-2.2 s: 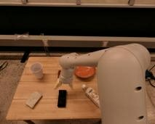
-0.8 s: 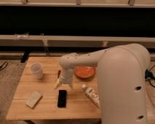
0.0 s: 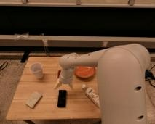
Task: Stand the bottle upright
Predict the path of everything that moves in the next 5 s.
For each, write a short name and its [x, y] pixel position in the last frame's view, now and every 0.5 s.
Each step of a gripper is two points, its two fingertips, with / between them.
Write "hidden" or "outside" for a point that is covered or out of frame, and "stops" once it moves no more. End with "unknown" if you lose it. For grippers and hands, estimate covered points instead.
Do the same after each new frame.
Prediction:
robot's right gripper: [55, 90]/[72, 90] [58, 87]/[75, 86] [72, 85]/[87, 83] [80, 87]/[95, 85] [81, 88]/[96, 86] [81, 91]/[95, 87] [80, 95]/[94, 90] [82, 96]/[96, 90] [83, 96]/[97, 90] [83, 97]/[95, 91] [88, 94]/[92, 92]

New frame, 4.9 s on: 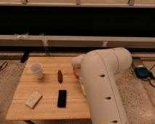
white labeled plastic bottle: hidden hidden hidden [82, 83] [81, 82] [79, 81] [78, 81] [79, 81] [79, 82] stops
robot's right gripper: [87, 96]/[93, 93] [89, 89]/[90, 88] [83, 84]/[84, 83] [78, 80]/[79, 79] [77, 78]/[78, 78] [77, 77]/[77, 77] [75, 77]/[76, 77] [76, 79]/[76, 78] [77, 80]/[77, 79] [77, 80]/[77, 80] [76, 81]/[78, 80]

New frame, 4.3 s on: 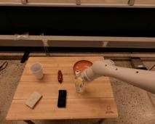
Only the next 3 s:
white labeled plastic bottle: [79, 83] [79, 83] [79, 83] [79, 83] [81, 84] [82, 85] [82, 85]
robot's right gripper: [77, 80]/[77, 79] [77, 81]/[77, 80] [75, 83]/[79, 78] [73, 86]/[82, 76] [75, 87]/[85, 76] [76, 87]/[86, 76] [78, 87]/[87, 76]

